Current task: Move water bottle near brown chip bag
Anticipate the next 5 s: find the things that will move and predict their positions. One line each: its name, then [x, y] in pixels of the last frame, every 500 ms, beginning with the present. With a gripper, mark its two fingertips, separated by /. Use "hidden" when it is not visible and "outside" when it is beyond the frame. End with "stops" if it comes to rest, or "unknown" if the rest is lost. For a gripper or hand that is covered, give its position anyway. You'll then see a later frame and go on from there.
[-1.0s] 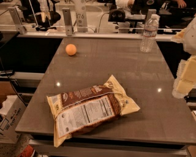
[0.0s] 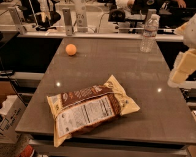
clear plastic water bottle: [149, 34] [149, 34] [149, 34] [149, 34] [149, 34] [149, 34] [149, 34] [149, 34] [149, 34] [143, 33] [132, 30]
robot gripper: [173, 85]/[171, 78] [167, 73]/[167, 67] [165, 64]/[166, 58] [164, 56]/[166, 51] [160, 51]/[163, 46] [156, 49]/[158, 43] [149, 47]/[152, 41] [142, 45]/[145, 39] [136, 44]/[139, 38] [136, 41]/[139, 37] [140, 36]/[141, 34]

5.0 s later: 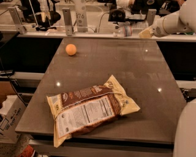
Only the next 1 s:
clear plastic water bottle: [132, 30] [130, 34] hidden

